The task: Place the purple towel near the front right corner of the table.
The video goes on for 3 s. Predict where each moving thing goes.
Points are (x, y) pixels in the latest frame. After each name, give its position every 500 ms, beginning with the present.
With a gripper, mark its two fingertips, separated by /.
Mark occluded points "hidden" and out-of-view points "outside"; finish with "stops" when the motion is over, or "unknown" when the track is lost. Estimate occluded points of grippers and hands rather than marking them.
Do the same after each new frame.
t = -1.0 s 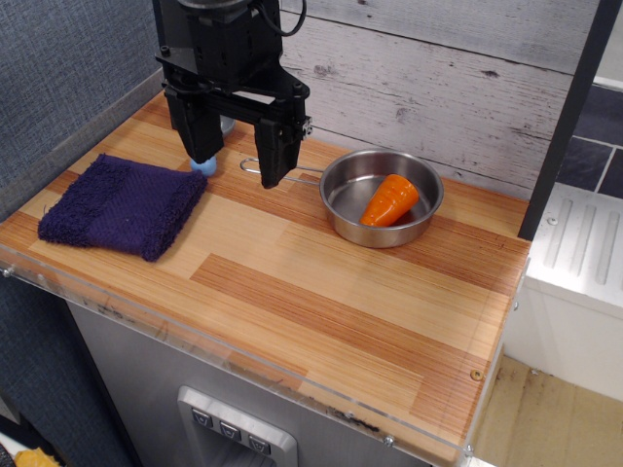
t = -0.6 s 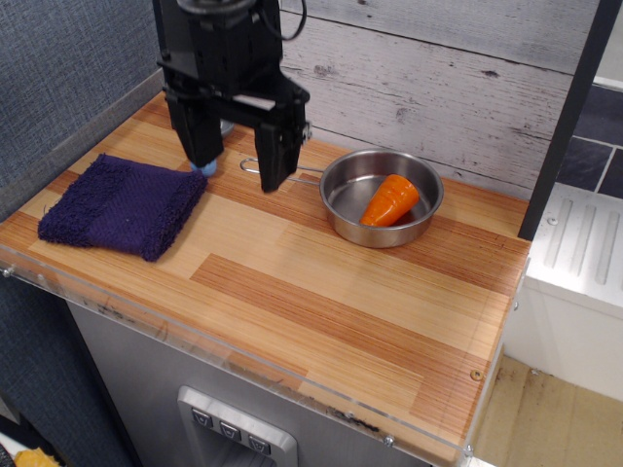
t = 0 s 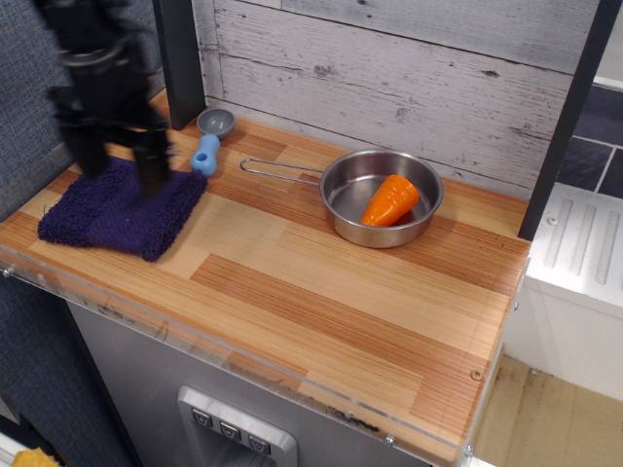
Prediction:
purple towel: (124, 206) (132, 210) (172, 229) (257, 291) (311, 306) (333, 320) (346, 329)
black robot gripper: (94, 175)/(153, 193) (65, 212)/(117, 232) (107, 230)/(158, 252) (188, 282)/(243, 319) (239, 297)/(299, 337) (260, 302)/(324, 340) (286, 253)/(356, 288)

